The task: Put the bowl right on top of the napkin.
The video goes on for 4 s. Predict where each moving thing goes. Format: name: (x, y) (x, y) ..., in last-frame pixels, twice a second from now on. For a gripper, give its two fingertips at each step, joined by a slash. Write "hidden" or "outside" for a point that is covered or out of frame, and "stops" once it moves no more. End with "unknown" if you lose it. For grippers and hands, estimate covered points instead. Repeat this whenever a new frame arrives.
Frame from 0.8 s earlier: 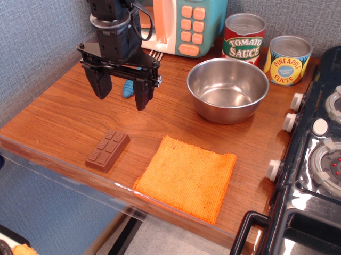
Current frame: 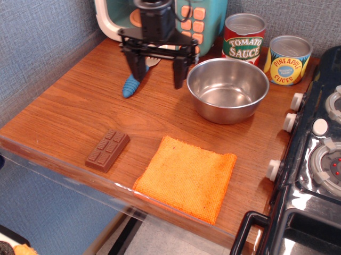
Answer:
silver metal bowl: (228, 90) (228, 90) (225, 89) (226, 90) (229, 95) (199, 145) (183, 161) (180, 161) (180, 161)
black robot gripper: (139, 81)/(178, 88) (162, 86)/(199, 93) (174, 97)/(198, 97) (180, 96)/(194, 95) (181, 93)/(189, 94) (147, 136)/(156, 139) (132, 154)/(142, 158) (125, 149)/(150, 159) (108, 120)/(144, 134)

